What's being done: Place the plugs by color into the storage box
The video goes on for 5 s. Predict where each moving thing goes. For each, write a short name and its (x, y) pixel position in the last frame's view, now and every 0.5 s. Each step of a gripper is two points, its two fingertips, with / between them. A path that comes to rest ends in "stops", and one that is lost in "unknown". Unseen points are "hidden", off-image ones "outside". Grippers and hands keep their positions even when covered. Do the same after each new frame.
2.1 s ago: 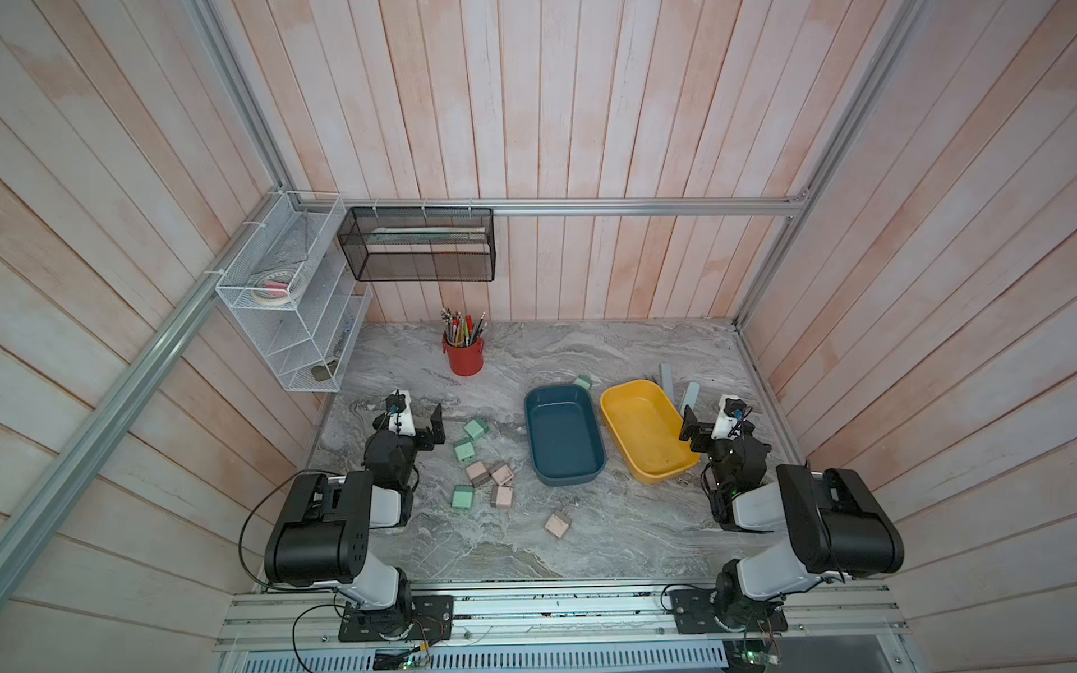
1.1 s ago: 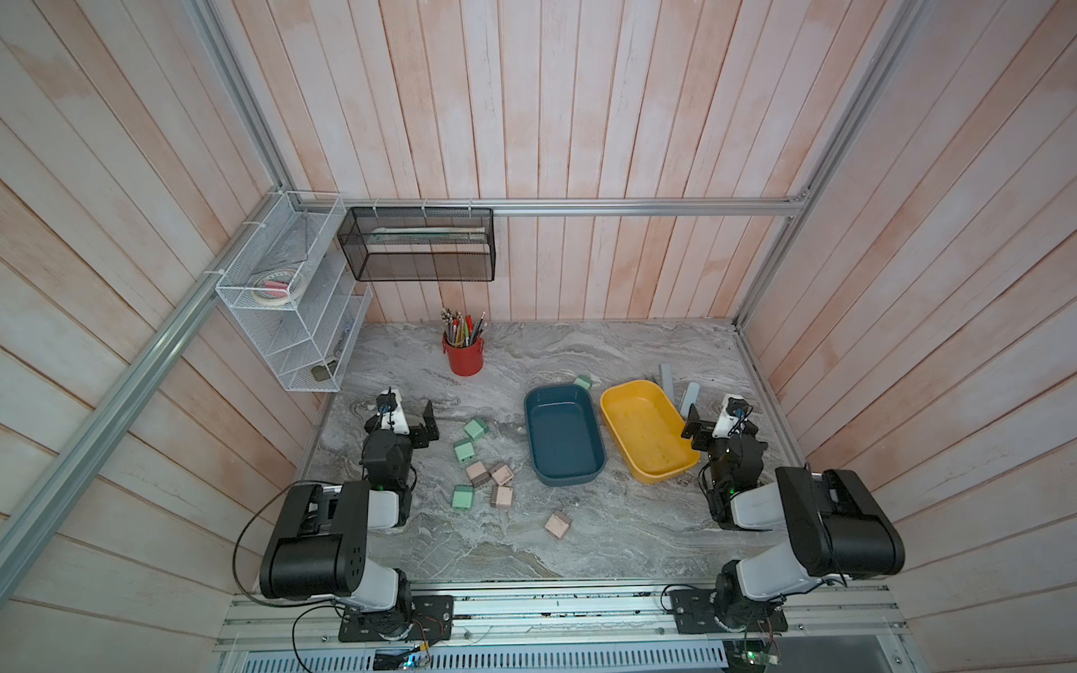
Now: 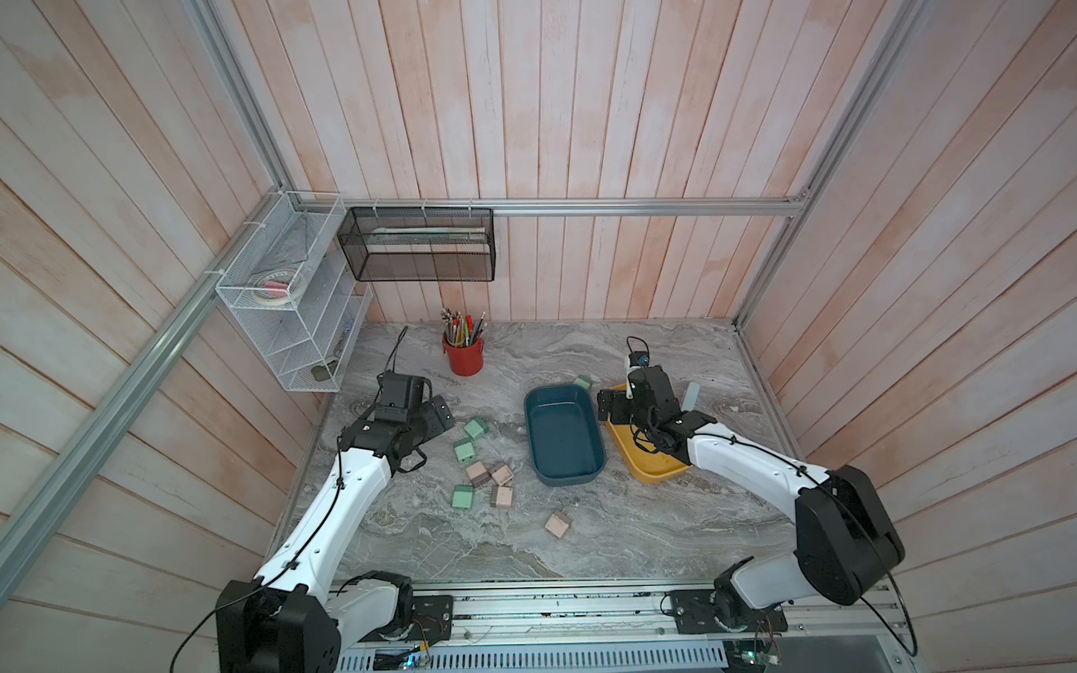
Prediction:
robot's left gripper: (404, 434)/(444, 412) (443, 429)/(480, 413) (461, 418)/(498, 421) (461, 421)/(496, 429) (462, 428)/(488, 428) (464, 430)/(484, 426) (463, 435)/(482, 431) (463, 436)/(484, 432) (464, 437)/(481, 434) (460, 439)/(478, 437) (472, 416)/(490, 414)
robot's right gripper: (599, 396)/(637, 396) (595, 403)/(632, 404) (595, 413)/(632, 415) (596, 415)/(632, 417) (597, 421)/(634, 422) (595, 425)/(632, 426) (592, 429)/(629, 429) (574, 429)/(602, 428) (565, 427)/(590, 426) (583, 421)/(609, 423) (581, 407)/(607, 410)

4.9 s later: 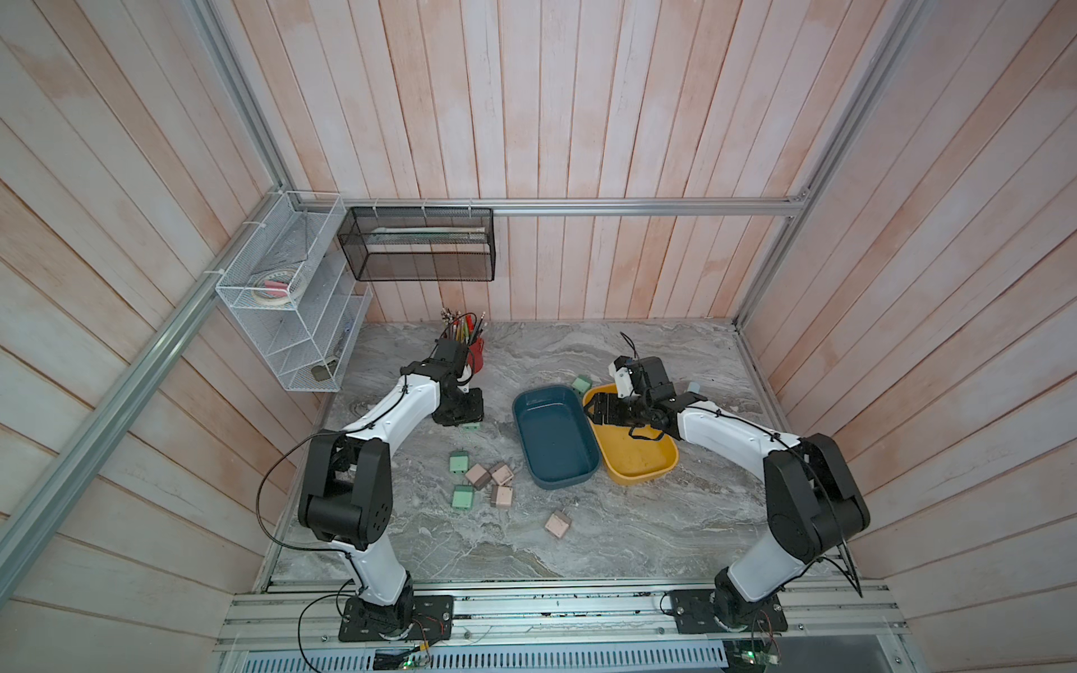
teal storage box: (555, 436) (555, 436) (555, 436) (528, 433) (504, 426) (500, 424) (500, 424) (502, 421) stops
green plug: (469, 424) (513, 412) (534, 423) (510, 424) (484, 420) (478, 415) (478, 414) stops
robot's left gripper: (466, 419)/(483, 416) (510, 406)/(528, 404) (545, 416)/(562, 413) (503, 420)/(520, 417) (472, 414)/(495, 412) (461, 388)/(493, 381) (446, 469)/(477, 461) (446, 465)/(475, 459) (446, 453)/(478, 447) (450, 463)/(474, 459) (451, 458)/(469, 456)
robot's right gripper: (585, 410)/(610, 412) (576, 406)/(601, 409) (579, 414)/(603, 418) (580, 414)/(604, 418) (581, 414)/(605, 418) (580, 414)/(605, 419) (576, 416)/(601, 420) (576, 418)/(601, 422) (576, 419)/(601, 422) (575, 422)/(600, 425) (560, 395)/(585, 396)

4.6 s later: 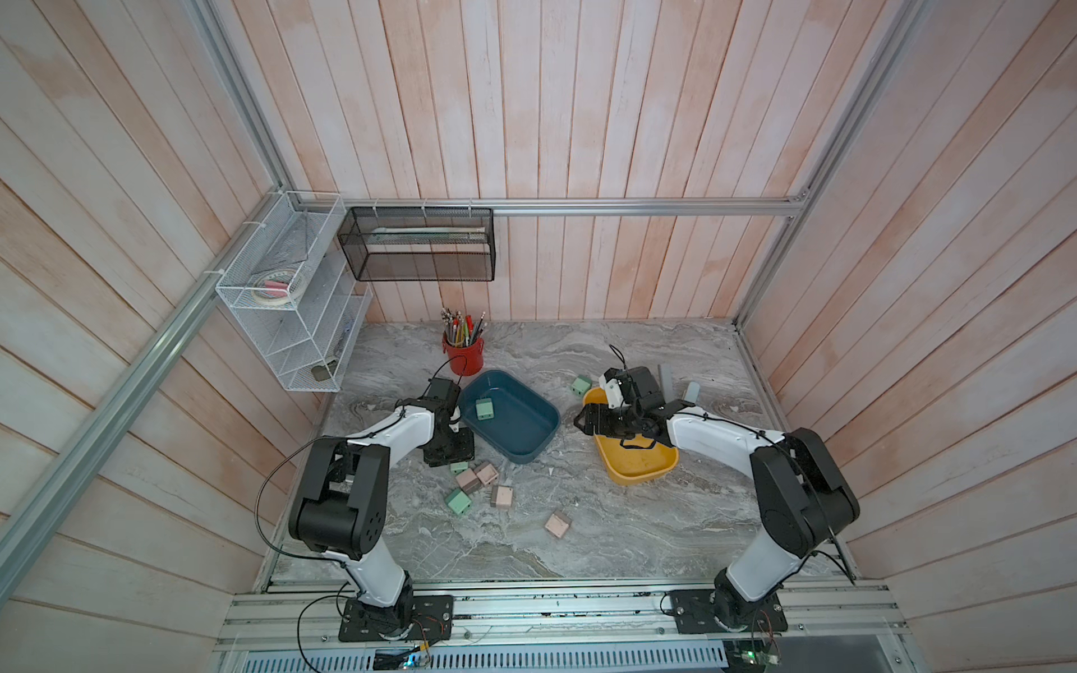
green plug: (458, 466) (456, 469) (454, 471) (451, 473) (448, 451) (475, 427) (501, 409) (509, 415) stops
robot's left gripper: (450, 461)/(473, 457) (450, 459)/(468, 456) (447, 466)/(466, 462) (444, 467)/(462, 463) (438, 446)/(457, 441) (451, 410)/(469, 404) (495, 404)/(512, 399) (503, 410)/(519, 406) (499, 406)/(523, 400) (474, 426)/(501, 417) (455, 514)/(481, 499)
robot's right gripper: (575, 422)/(600, 426) (554, 388)/(577, 389) (541, 398)/(554, 397) (540, 418)/(545, 418) (540, 433)/(545, 433) (538, 430)/(553, 429) (559, 424)/(575, 425) (561, 426)/(577, 427) (560, 421)/(576, 422) (558, 419)/(575, 421) (550, 427)/(566, 427)

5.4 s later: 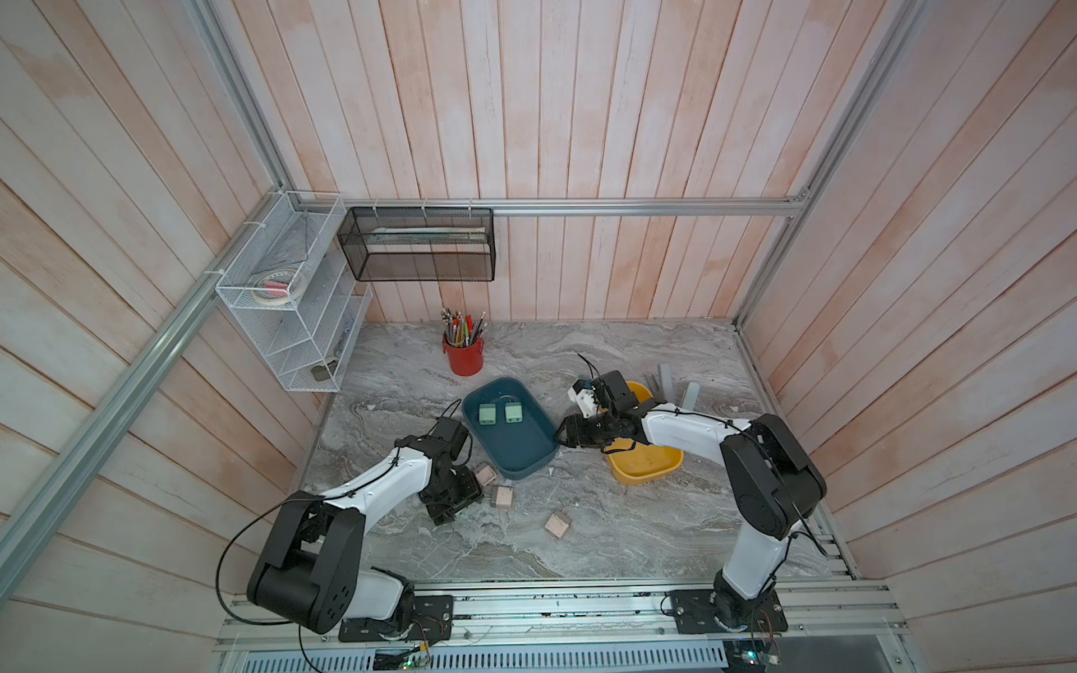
yellow storage box: (636, 431) (636, 431) (636, 431) (636, 431) (636, 431) (636, 431) (636, 431) (636, 431) (636, 431) (638, 436) (654, 466)
green plug: hidden (449, 511) (449, 513) (449, 513) (448, 515) (443, 456) (482, 423) (505, 435) stops
robot's left gripper: (454, 518)/(479, 502) (436, 515)/(459, 502) (438, 514)/(457, 504) (440, 523)/(462, 510) (440, 520)/(458, 510) (434, 464)/(452, 456) (474, 423)/(491, 417) (497, 442)/(513, 436) (497, 444)/(518, 436) (490, 422)/(513, 412) (477, 412)/(500, 401)
robot's right gripper: (553, 439)/(570, 440) (554, 439)/(571, 440) (551, 435)/(568, 436) (551, 435)/(568, 435) (551, 435)/(568, 435) (548, 427)/(565, 428) (555, 421)/(572, 422) (575, 410)/(593, 413) (590, 405)/(606, 410) (589, 415)/(593, 416) (606, 450)/(613, 451)

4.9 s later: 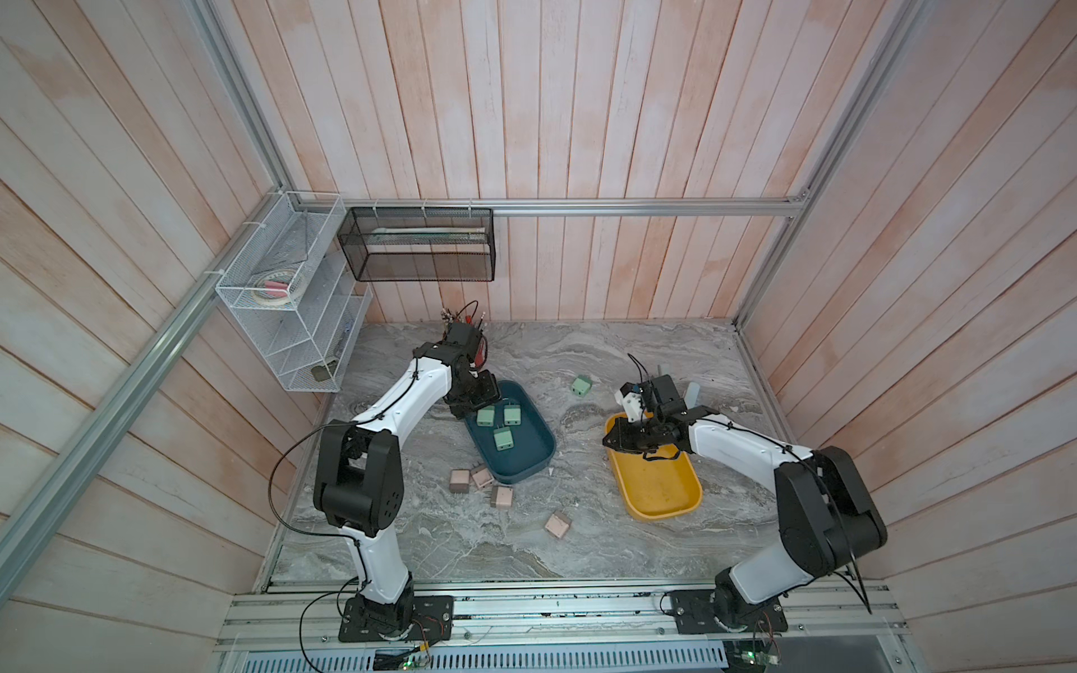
green plug: (485, 416) (485, 416) (485, 416) (485, 416) (485, 416) (485, 416) (491, 414) (503, 411) stops
green plug: (582, 384) (582, 384) (582, 384) (582, 384) (581, 388) (581, 395) (594, 404) (609, 412) (574, 410) (546, 420) (539, 434)
robot's left gripper: (477, 412)/(500, 401) (475, 413)/(498, 402) (470, 417)/(493, 406) (468, 421)/(492, 410) (468, 421)/(492, 410) (463, 426)/(488, 414) (471, 429)/(495, 419) (489, 419)/(513, 411) (466, 405)/(488, 393) (454, 427)/(478, 413) (446, 464)/(471, 450)
robot's right gripper: (604, 443)/(608, 443) (605, 405)/(625, 411) (579, 374)/(599, 384) (577, 374)/(595, 385) (572, 373)/(589, 381) (574, 386)/(591, 392) (590, 402)/(611, 407) (602, 405)/(617, 409) (573, 395)/(588, 398) (525, 420)/(541, 419) (527, 443)/(543, 441)

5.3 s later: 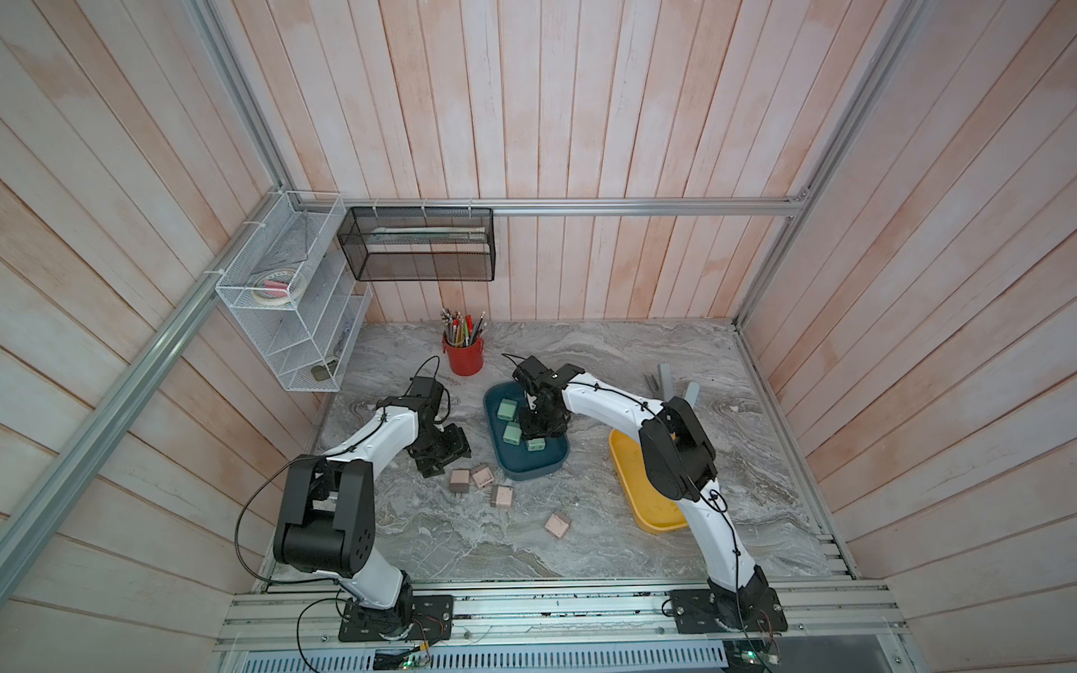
yellow storage box: (660, 473) (660, 473) (658, 471) (641, 457) (618, 437) (618, 437) (609, 438) (587, 440) stops
robot's left gripper: (445, 471)/(470, 456) (445, 474)/(470, 461) (446, 475)/(471, 462) (449, 477)/(475, 465) (449, 479)/(471, 470) (449, 478)/(466, 472) (450, 472)/(467, 466) (448, 474)/(477, 467) (447, 487)/(480, 480) (447, 487)/(478, 480) (455, 502)/(484, 495)
robot's right gripper: (524, 438)/(540, 437) (535, 411)/(557, 411) (603, 444)/(625, 451) (569, 416)/(584, 422) (578, 406)/(594, 415) (630, 400)/(647, 410) (618, 425)/(635, 434) (599, 438)/(615, 446) stops

